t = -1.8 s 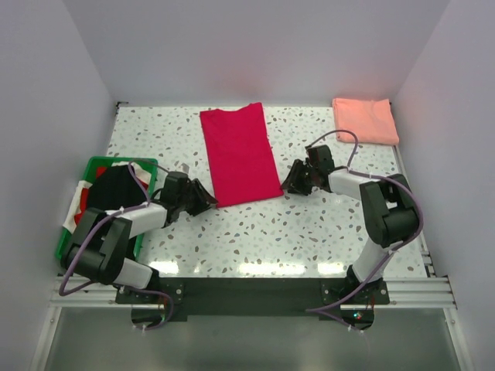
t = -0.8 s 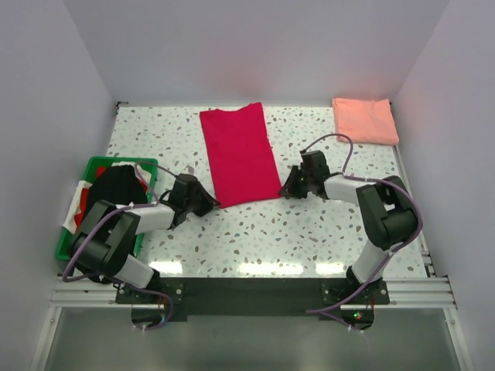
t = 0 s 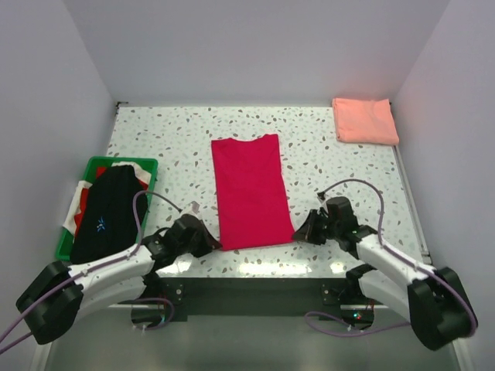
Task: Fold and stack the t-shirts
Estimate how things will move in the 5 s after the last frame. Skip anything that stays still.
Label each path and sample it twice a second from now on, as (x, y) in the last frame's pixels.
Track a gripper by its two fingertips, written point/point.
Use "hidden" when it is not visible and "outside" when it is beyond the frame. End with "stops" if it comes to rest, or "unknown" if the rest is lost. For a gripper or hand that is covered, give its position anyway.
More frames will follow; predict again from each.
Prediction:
red t-shirt: (251, 193) (254, 193) (254, 186) (253, 179) (252, 172) (250, 166) (249, 160) (247, 157) stops
robot's left gripper: (221, 245)/(221, 245) (222, 242)/(222, 242) (222, 219)/(222, 219) (218, 183)/(218, 183) (215, 157)/(215, 157) (216, 146)/(216, 146) (213, 141)/(213, 141) (198, 130)/(203, 127) (224, 136)/(224, 136) (220, 139)/(220, 139) (221, 138)/(221, 138)
robot's right gripper: (293, 237)/(293, 237) (298, 241)/(299, 241) (302, 215)/(302, 215) (293, 177)/(293, 177) (286, 153)/(286, 153) (282, 141)/(282, 141) (275, 132)/(277, 132) (277, 129)/(288, 134) (260, 133)/(265, 134) (261, 130)/(264, 132) (273, 130)/(277, 135)

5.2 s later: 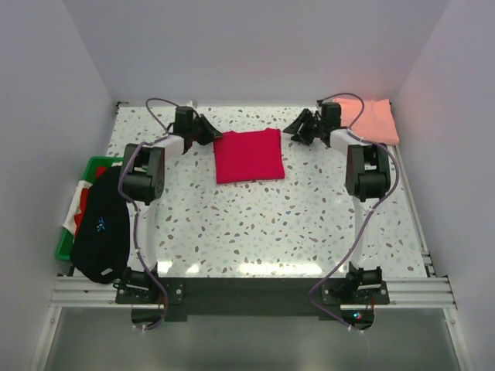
red t-shirt: (248, 156) (248, 156) (248, 156) (252, 155) (257, 153) (284, 141) (310, 129) (337, 117) (341, 115) (347, 112) (355, 108)
robot's left gripper: (221, 135)/(222, 134) (217, 125)/(219, 124) (207, 133)/(209, 131) (197, 146)/(200, 145) (189, 163)/(192, 163) (186, 171)/(187, 171) (184, 174)/(185, 173) stops
robot's right gripper: (283, 132)/(291, 138) (279, 144)/(290, 149) (271, 149)/(279, 152) (276, 151)/(276, 151) (284, 146)/(284, 146) (324, 126)/(324, 126) (342, 104)/(342, 104) (357, 95)/(357, 95) (360, 93)/(360, 93) (368, 83)/(368, 83) (371, 81)/(371, 81)

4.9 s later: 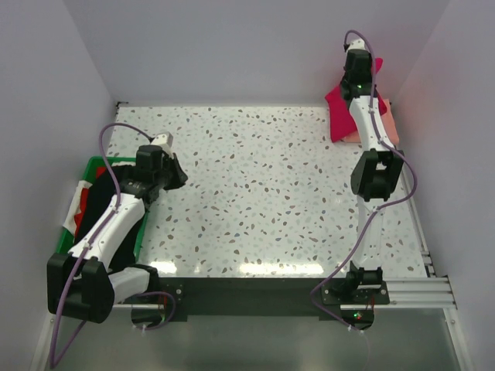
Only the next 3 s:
red t-shirt: (355, 107) (355, 110) (356, 111) (358, 121) stops
robot's right gripper: (371, 81)/(371, 81) (373, 87)/(373, 87) (375, 86)/(375, 86) (367, 86)/(392, 79) (360, 87)/(384, 81) (308, 104)/(334, 100) (307, 153)/(334, 155)

